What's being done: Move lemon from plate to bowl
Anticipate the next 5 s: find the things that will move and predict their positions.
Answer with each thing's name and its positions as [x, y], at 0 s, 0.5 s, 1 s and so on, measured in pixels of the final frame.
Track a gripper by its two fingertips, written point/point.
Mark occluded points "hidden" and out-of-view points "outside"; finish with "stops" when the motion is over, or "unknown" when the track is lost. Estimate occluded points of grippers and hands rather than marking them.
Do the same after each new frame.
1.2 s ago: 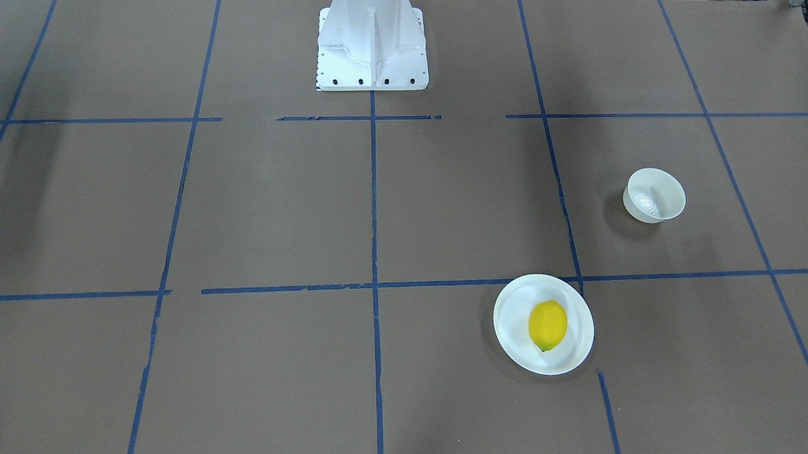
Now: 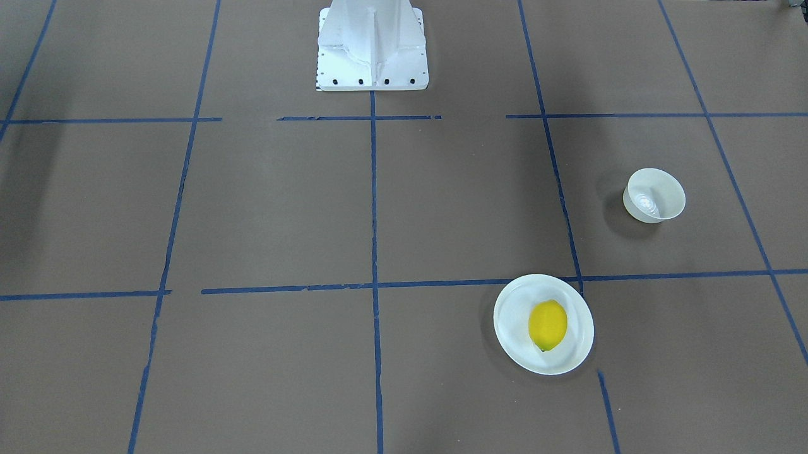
yellow lemon: [548, 325] [548, 325] [548, 325] [548, 325] [549, 325] [553, 322] [557, 318] [587, 281] [645, 208] [659, 198] [667, 192]
robot's left gripper: outside [762, 188]/[715, 173] [639, 263]/[592, 239] [591, 307]/[545, 283] [573, 331]/[527, 310] [566, 337]/[521, 316] [557, 335]/[525, 321] [596, 289]/[563, 275] [656, 216]/[624, 204] [673, 198]/[642, 189] [674, 199]/[644, 190]

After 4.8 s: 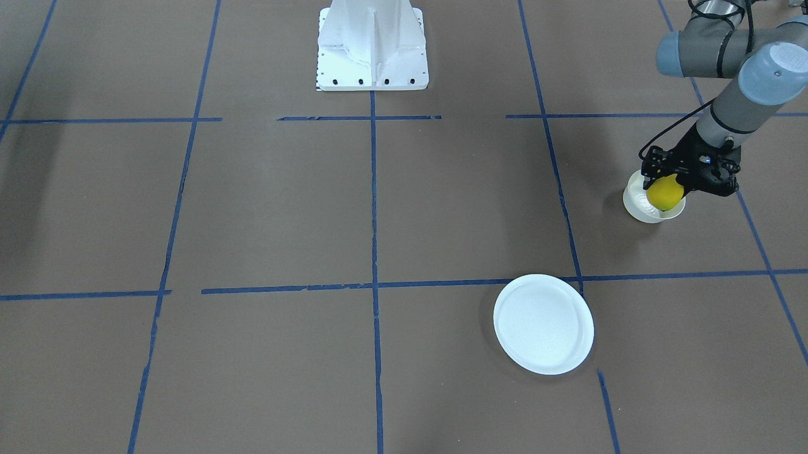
robot's left gripper: [673, 198]/[643, 190] [674, 199]/[644, 191] [679, 200]/[641, 189] [683, 194]/[640, 179] [789, 172]/[741, 158] outside outside outside outside outside outside

